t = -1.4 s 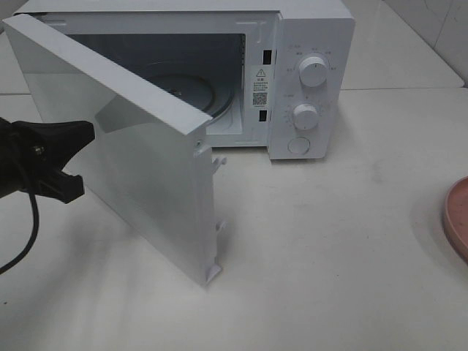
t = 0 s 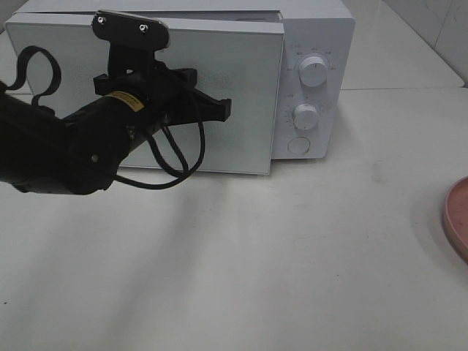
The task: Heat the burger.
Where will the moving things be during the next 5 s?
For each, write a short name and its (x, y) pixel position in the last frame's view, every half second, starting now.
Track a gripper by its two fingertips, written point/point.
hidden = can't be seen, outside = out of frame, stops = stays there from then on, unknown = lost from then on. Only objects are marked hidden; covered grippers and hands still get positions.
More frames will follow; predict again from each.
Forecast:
black robot gripper: (229, 109)/(195, 76) (253, 107)/(217, 76) (266, 109)/(230, 78) (260, 132)/(227, 101) outside outside outside outside outside outside outside

